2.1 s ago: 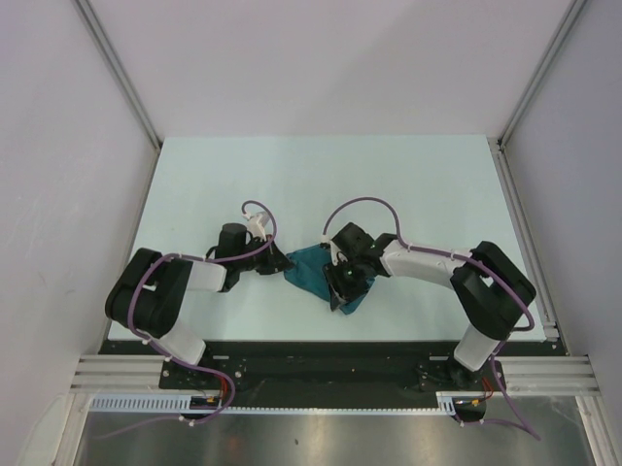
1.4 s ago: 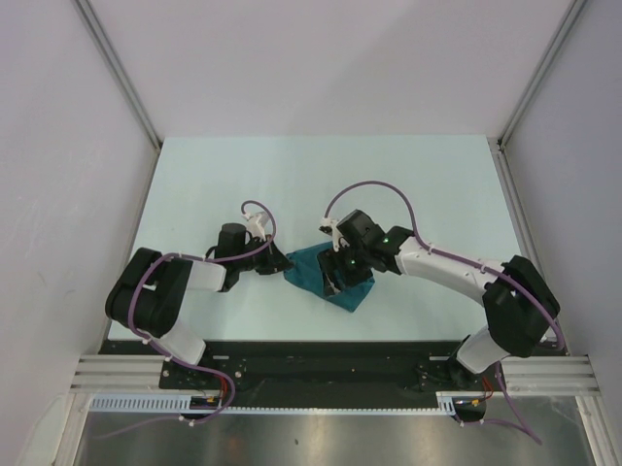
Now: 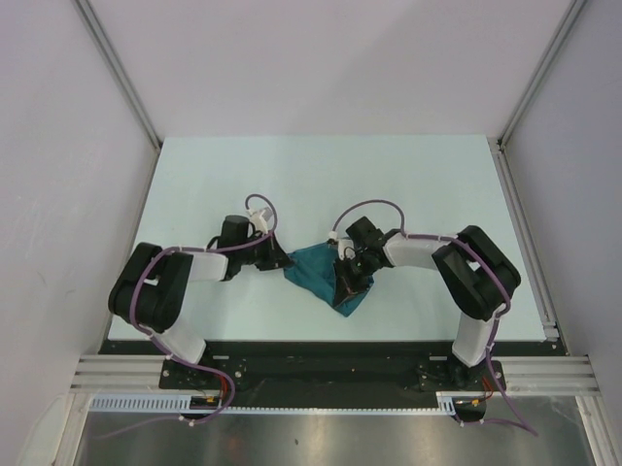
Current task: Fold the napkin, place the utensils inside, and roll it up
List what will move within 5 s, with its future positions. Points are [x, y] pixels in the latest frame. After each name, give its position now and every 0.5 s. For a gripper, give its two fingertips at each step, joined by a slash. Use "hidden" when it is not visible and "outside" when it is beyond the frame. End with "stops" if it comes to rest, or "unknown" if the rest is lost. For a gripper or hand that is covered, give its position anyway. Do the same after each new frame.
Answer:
robot's right gripper: [334, 306]/[334, 306] [337, 304]/[340, 305] [344, 302]/[357, 302] [322, 280]/[337, 272] [319, 291]/[335, 283] [319, 290]/[334, 282] [323, 294]/[339, 286] [321, 294]/[337, 280] [305, 288]/[318, 268] [312, 289]/[325, 271] [327, 282]/[343, 270]

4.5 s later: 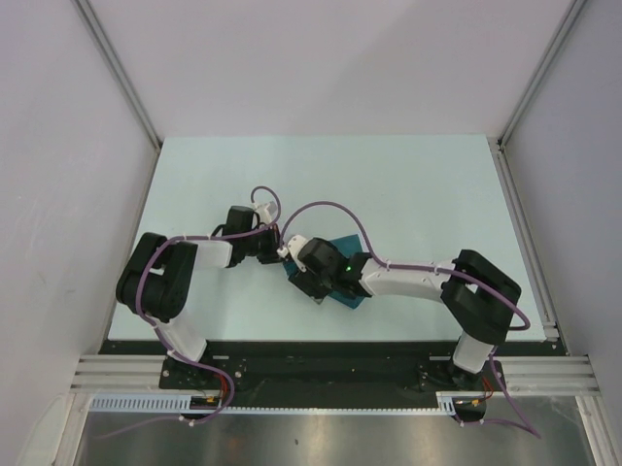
robot's right gripper: [312, 289]/[325, 271] [327, 282]/[343, 270] [332, 287]/[347, 278] [340, 294]/[342, 292] [336, 302]/[336, 302] [341, 302]/[341, 302] [344, 303]/[351, 303] [351, 305]/[356, 305] [350, 306]/[372, 301] [311, 290]/[329, 271] [308, 291]/[322, 272]

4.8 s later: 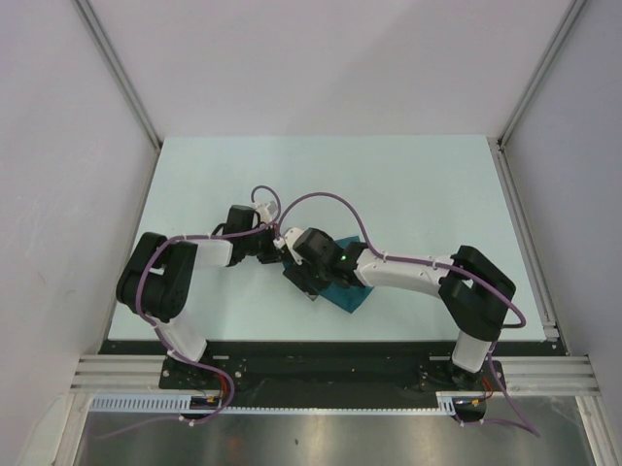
teal napkin: [332, 274] [333, 273] [333, 273] [333, 281] [332, 292] [332, 295] [334, 295] [334, 295] [335, 295] stops
robot's left gripper: [294, 259]/[294, 259] [294, 258]/[294, 258] [292, 256]/[295, 255] [268, 244]/[285, 241] [278, 260]/[293, 258] [298, 264]/[305, 262] [305, 266]/[305, 266] [307, 267]/[307, 267] [308, 267]/[308, 267] [307, 267]/[308, 266] [283, 247]/[300, 243]
robot's right gripper: [306, 288]/[322, 269] [312, 290]/[325, 274] [315, 289]/[327, 277] [316, 292]/[318, 290] [315, 302]/[316, 301] [317, 302]/[318, 302] [324, 300]/[333, 295] [316, 300]/[332, 285] [312, 309]/[326, 290] [315, 300]/[323, 291] [322, 301]/[323, 300]

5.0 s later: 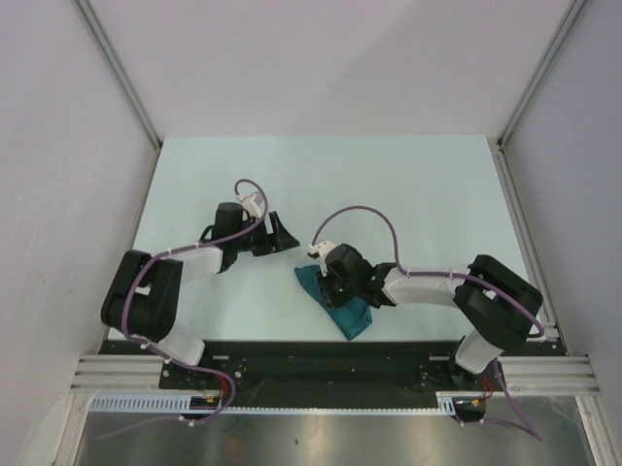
teal napkin: [338, 299] [342, 298] [345, 297] [346, 298] [346, 298] [347, 298] [347, 298] [347, 297] [348, 294] [351, 290] [353, 288]
robot's left gripper: [281, 247]/[299, 243] [299, 253]/[313, 255] [313, 259]/[324, 261] [319, 263]/[328, 266] [323, 268]/[323, 268] [323, 267]/[323, 267] [323, 267]/[323, 267] [323, 266]/[323, 266] [316, 259]/[329, 259] [297, 250]/[312, 248] [320, 245]/[333, 247]
robot's right gripper: [322, 301]/[323, 300] [327, 298]/[329, 298] [329, 297]/[330, 297] [331, 297]/[332, 296] [331, 296]/[333, 296] [339, 287]/[351, 282] [325, 300]/[340, 285] [329, 304]/[341, 289] [333, 297]/[344, 288] [345, 292]/[351, 288] [348, 290]/[353, 288]

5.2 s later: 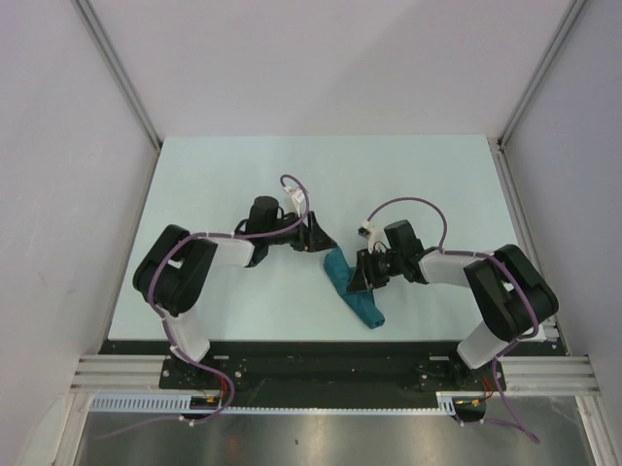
robot's left gripper: [325, 242]/[337, 244] [333, 247]/[339, 248] [335, 258]/[335, 258] [334, 262]/[334, 262] [334, 261]/[334, 261] [332, 258]/[340, 258] [307, 246]/[318, 243] [309, 249]/[319, 247] [324, 254]/[333, 254] [337, 262]/[337, 262] [339, 260]/[339, 260]
robot's right gripper: [347, 290]/[351, 289] [345, 290]/[348, 290] [343, 287]/[352, 286] [343, 273]/[360, 265] [327, 296]/[344, 281] [336, 295]/[351, 280] [344, 285]/[356, 278] [341, 285]/[345, 284] [336, 290]/[339, 289] [335, 288]/[342, 286] [339, 280]/[355, 270]

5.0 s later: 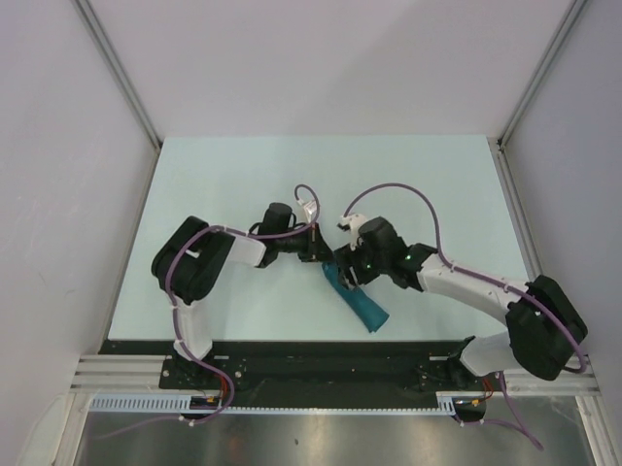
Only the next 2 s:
robot's left gripper: [339, 260]/[339, 260] [339, 259]/[339, 259] [341, 255]/[343, 255] [310, 234]/[324, 228] [284, 222]/[303, 217]
robot's right gripper: [339, 280]/[355, 270] [338, 297]/[354, 281] [343, 289]/[357, 277] [343, 285]/[353, 279] [335, 286]/[352, 278]

